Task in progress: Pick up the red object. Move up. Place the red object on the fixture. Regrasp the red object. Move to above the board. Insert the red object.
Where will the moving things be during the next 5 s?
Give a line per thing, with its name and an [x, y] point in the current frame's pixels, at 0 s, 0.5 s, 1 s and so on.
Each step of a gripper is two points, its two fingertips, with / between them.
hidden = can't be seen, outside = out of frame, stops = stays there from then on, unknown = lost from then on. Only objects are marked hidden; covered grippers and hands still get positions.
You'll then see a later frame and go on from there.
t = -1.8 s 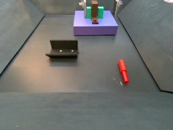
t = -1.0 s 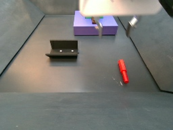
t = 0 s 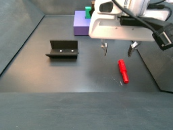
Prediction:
red stepped peg: [123, 71] [123, 71] [123, 71] [123, 71] [123, 71] [124, 71] [124, 71] [125, 72] [127, 70] [130, 63] [123, 62]
gripper: [104, 53]/[127, 55] [104, 59]/[126, 60] [108, 64]/[129, 64] [108, 64]/[129, 64] [109, 63]/[129, 64] [113, 64]/[126, 65] [116, 65]/[125, 65] [117, 65]/[126, 65] [118, 66]/[127, 66] [120, 56]/[130, 56] [116, 56]/[126, 56]

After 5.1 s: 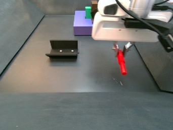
red stepped peg: [122, 62] [108, 53] [96, 42] [87, 38] [80, 35] [74, 31] [70, 39] [67, 40] [65, 39] [65, 39] [64, 40]
gripper: [113, 55]/[123, 55] [101, 47]/[112, 48] [92, 36]/[103, 38] [83, 30]/[93, 33] [76, 29]/[85, 31] [71, 24]/[80, 26] [67, 32]/[75, 34] [64, 33]/[73, 35] [61, 31]/[70, 32] [60, 33]/[69, 34] [57, 33]/[66, 34]

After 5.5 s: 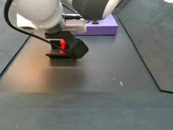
gripper: [52, 34]/[71, 34] [51, 28]/[70, 29] [50, 17]/[71, 17] [46, 15]/[68, 14] [41, 18]/[65, 16] [38, 20]/[65, 19] [42, 19]/[68, 21] [43, 20]/[68, 22] [48, 27]/[70, 26] [46, 28]/[67, 27] [51, 32]/[70, 32]

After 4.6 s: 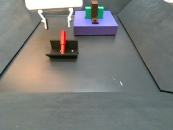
red stepped peg: [63, 42] [63, 42] [63, 42] [63, 42] [64, 41] [64, 42] [64, 41] [63, 31] [58, 4] hidden hidden
gripper: [47, 29]/[68, 27] [51, 33]/[71, 33] [53, 36]/[73, 36] [54, 37]/[73, 38] [59, 38]/[68, 38] [59, 38]/[67, 39] [59, 38]/[67, 38] [57, 29]/[66, 29] outside outside outside

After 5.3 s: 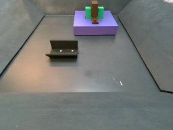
red stepped peg: hidden hidden hidden hidden [93, 2] [96, 7] [95, 9] [95, 10] [95, 14] [95, 17] [94, 18]
gripper: outside outside outside outside outside [92, 1]/[99, 2] [90, 5]/[98, 5] [91, 5]/[98, 6] [90, 6]/[98, 7] [90, 13]/[97, 12] [90, 15]/[97, 14]

